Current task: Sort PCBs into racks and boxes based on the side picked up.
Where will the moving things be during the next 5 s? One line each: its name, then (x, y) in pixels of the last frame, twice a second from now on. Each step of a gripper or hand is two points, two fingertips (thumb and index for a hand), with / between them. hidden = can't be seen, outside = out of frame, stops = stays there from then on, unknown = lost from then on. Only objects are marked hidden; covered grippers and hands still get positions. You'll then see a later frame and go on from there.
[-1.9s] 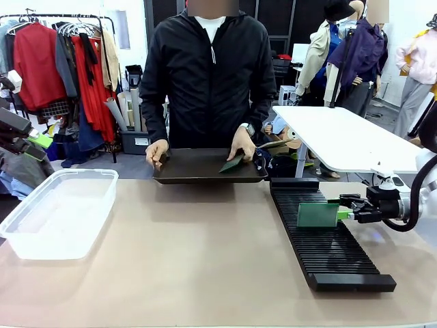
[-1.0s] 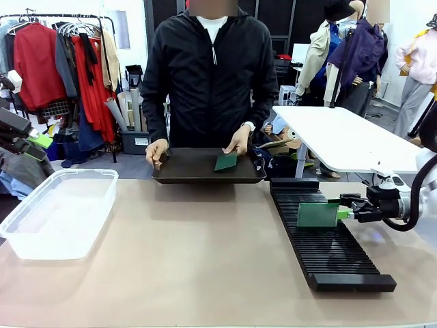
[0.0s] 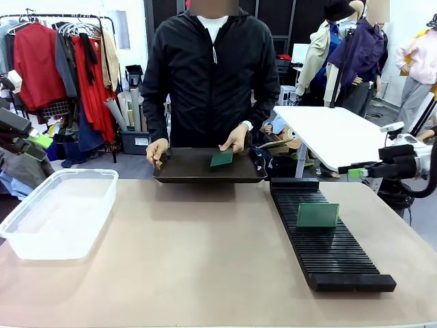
green circuit board: (222, 157) (220, 148) (214, 133) (205, 141) (199, 153) (198, 155) (199, 154) (200, 158) (203, 158) stops
hand on the left: (156, 159)/(153, 166) (156, 158)/(153, 165) (156, 157)/(154, 165) (155, 158)/(153, 165) (152, 158)/(149, 164) (149, 158)/(146, 164) (148, 159)/(145, 165) (148, 162)/(144, 168) (151, 159)/(148, 165) (154, 158)/(151, 163) (156, 158)/(153, 164)
hand on the right: (221, 149)/(232, 153) (218, 140)/(230, 145) (210, 126)/(223, 133) (203, 131)/(215, 138) (198, 141)/(210, 145) (196, 142)/(208, 145) (197, 142)/(209, 145) (197, 146)/(210, 149) (200, 145)/(213, 148) stops
robot's left gripper: (49, 145)/(44, 155) (49, 145)/(44, 155) (49, 145)/(44, 155) (49, 145)/(44, 155) (49, 145)/(44, 155) (49, 145)/(44, 155) (49, 145)/(44, 155) (57, 146)/(52, 158) (90, 145)/(87, 159) (126, 147)/(126, 164) (152, 153)/(152, 171)
robot's right gripper: (340, 171)/(350, 172) (352, 168)/(365, 159) (342, 158)/(351, 144) (339, 156)/(349, 142) stops

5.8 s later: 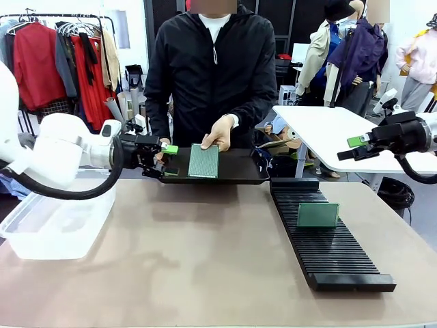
hand on the right: (203, 147)/(215, 150) (204, 149)/(217, 151) (205, 149)/(217, 151) (206, 149)/(218, 151) (206, 149)/(218, 150) (206, 148)/(218, 149) (213, 148)/(224, 151) (230, 152)/(238, 156) (247, 156)/(252, 161) (257, 158)/(261, 164) (257, 158)/(260, 163)
robot's left gripper: (179, 152)/(180, 171) (194, 154)/(196, 173) (204, 156)/(205, 174) (206, 155)/(208, 172) (210, 160)/(210, 169) (211, 164)/(211, 165) stops

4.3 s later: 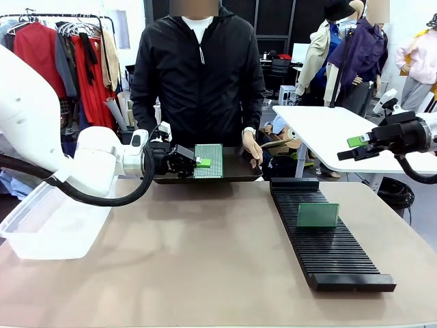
green circuit board: (208, 161) (208, 161) (188, 157) (146, 151) (106, 156) (76, 169) (67, 179) (67, 183) (68, 191) (69, 205) (75, 210)
black tray: (206, 165) (206, 165) (209, 165) (213, 165) (217, 165) (218, 165) (218, 165) (219, 166) stops
hand on the left: (154, 158)/(150, 164) (153, 158)/(150, 164) (155, 157)/(152, 163) (160, 156)/(157, 162) (163, 155)/(160, 162) (165, 155)/(162, 162) (166, 154)/(162, 161) (166, 155)/(162, 162) stops
hand on the right: (257, 158)/(261, 164) (257, 158)/(260, 164) (260, 158)/(264, 164) (266, 159)/(269, 165) (270, 160)/(274, 165) (271, 161)/(275, 165) (271, 161)/(276, 166) (271, 162)/(276, 167) (270, 164)/(274, 168) stops
robot's left gripper: (211, 164)/(211, 165) (211, 164)/(211, 165) (193, 158)/(193, 159) (150, 153)/(150, 154) (106, 156)/(106, 157) (76, 173)/(76, 173) (66, 183)/(65, 183) (67, 184)/(67, 184) (69, 192)/(68, 193) (71, 208)/(70, 209) (75, 213)/(74, 214)

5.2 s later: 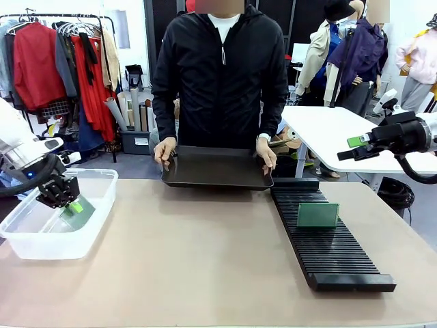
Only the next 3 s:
green circuit board: (77, 213) (77, 215) (76, 221) stops
robot's left gripper: (79, 212)/(74, 215) (84, 203)/(67, 211) (81, 193)/(55, 201) (82, 193)/(56, 200) (82, 193)/(56, 200) (84, 186)/(59, 195) (74, 145)/(62, 164)

